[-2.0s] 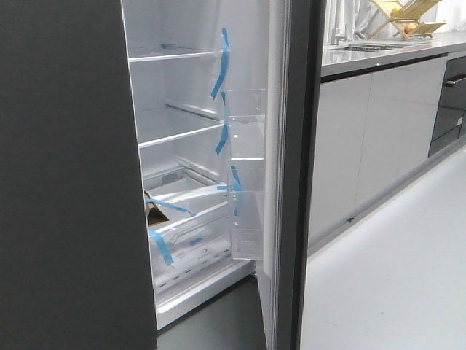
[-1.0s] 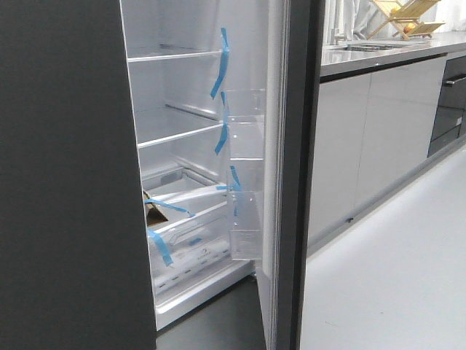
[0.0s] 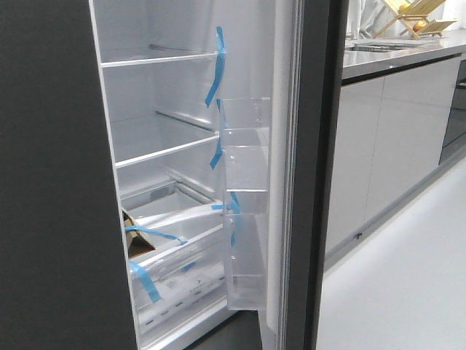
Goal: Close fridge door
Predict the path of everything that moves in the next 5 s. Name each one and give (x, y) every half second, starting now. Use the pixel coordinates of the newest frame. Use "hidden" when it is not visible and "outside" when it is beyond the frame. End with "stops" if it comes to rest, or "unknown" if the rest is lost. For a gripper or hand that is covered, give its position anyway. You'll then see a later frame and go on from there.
dark gray fridge door: (293, 174) (306, 175) (319, 175) (332, 176) (343, 178) (347, 178) stops

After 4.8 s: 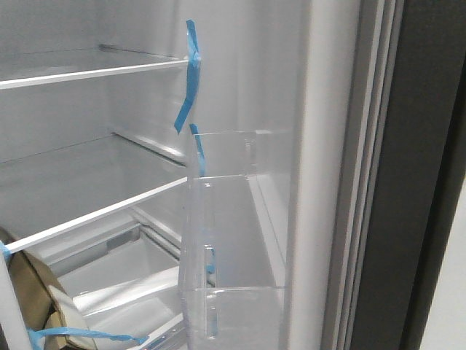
dark gray fridge door: (347, 178) (348, 178) (348, 178) (348, 178) (343, 178) (315, 180) (249, 180) (177, 175) (150, 172) (143, 173) (143, 173)

